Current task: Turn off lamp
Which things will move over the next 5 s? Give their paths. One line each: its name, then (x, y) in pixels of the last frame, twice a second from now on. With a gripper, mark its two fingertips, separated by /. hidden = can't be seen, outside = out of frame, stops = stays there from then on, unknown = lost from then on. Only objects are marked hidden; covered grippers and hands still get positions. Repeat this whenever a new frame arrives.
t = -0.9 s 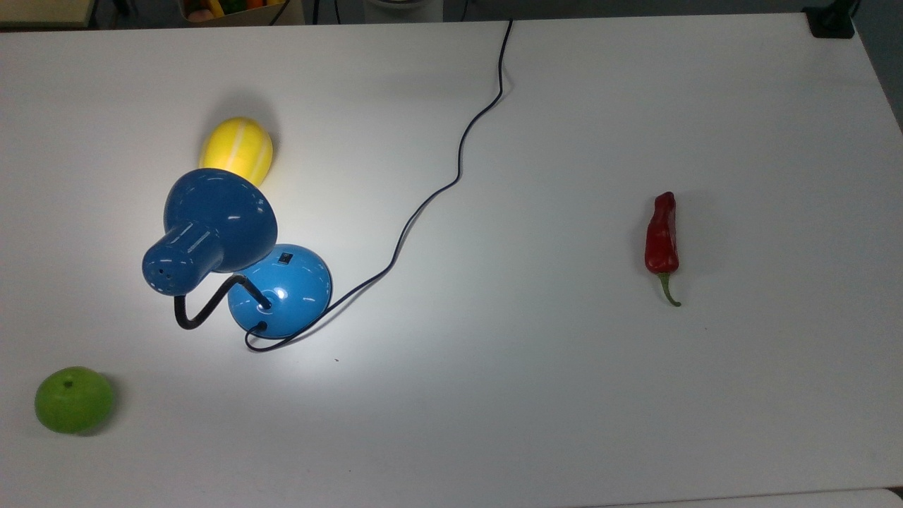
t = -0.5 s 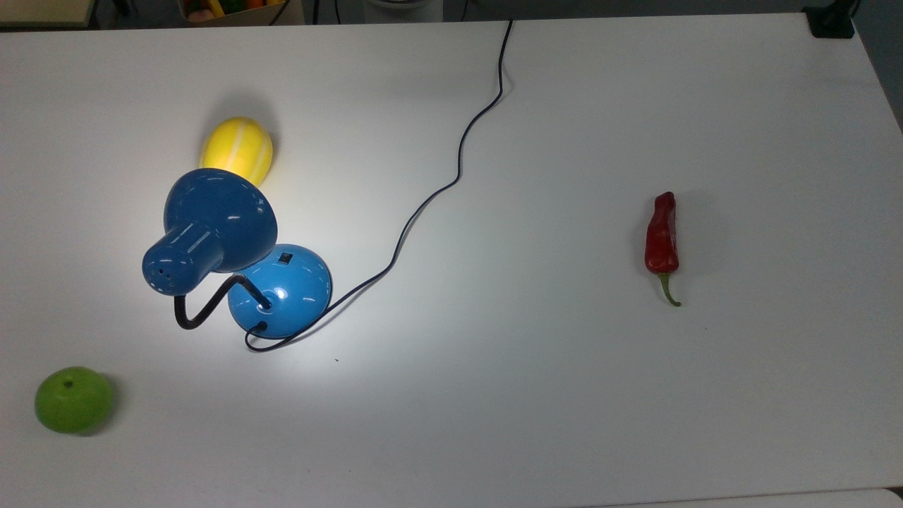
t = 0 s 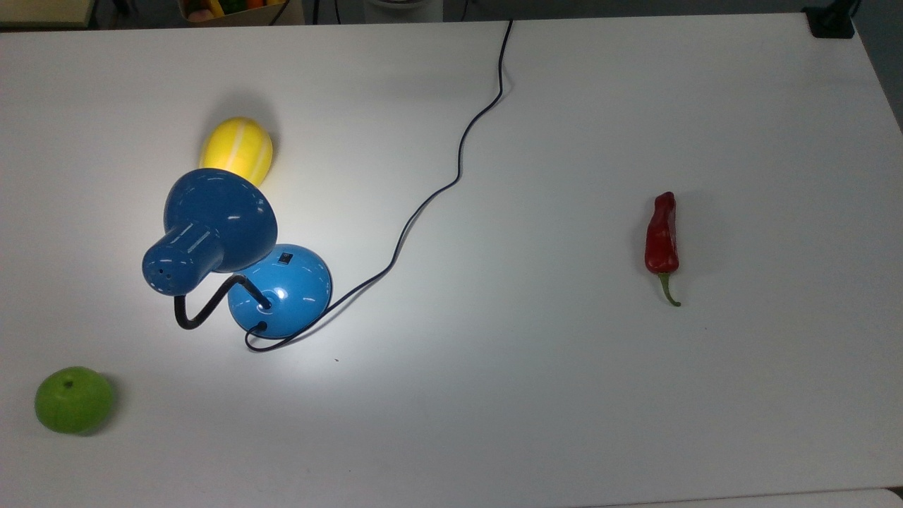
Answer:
gripper: outside outside outside (290, 78)/(291, 78) (283, 167)/(283, 167) (293, 216)/(294, 216) (294, 242)/(295, 242) (294, 249)/(295, 250) stops

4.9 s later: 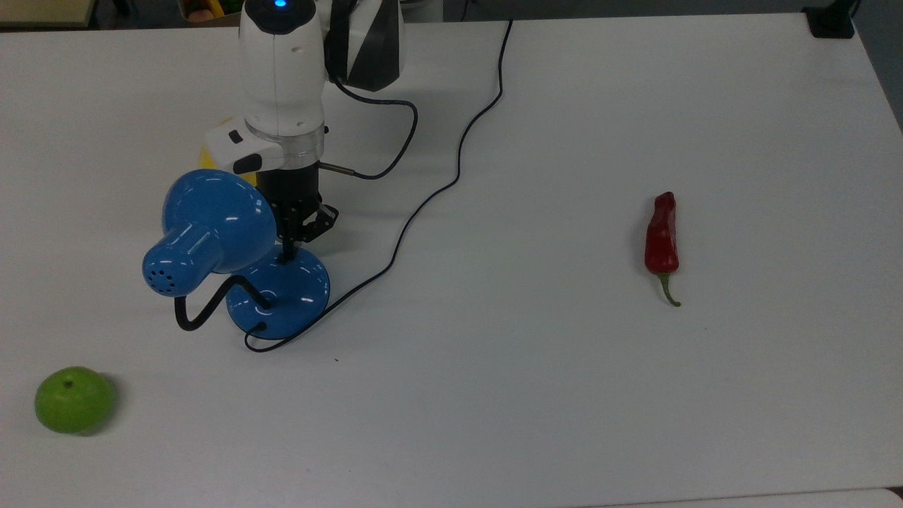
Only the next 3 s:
gripper: (293, 254)/(293, 254) (291, 235)/(291, 235) (325, 175)/(325, 175) (386, 82)/(387, 82) (385, 16)/(390, 16) (335, 13)/(386, 12) (314, 4)/(395, 4)

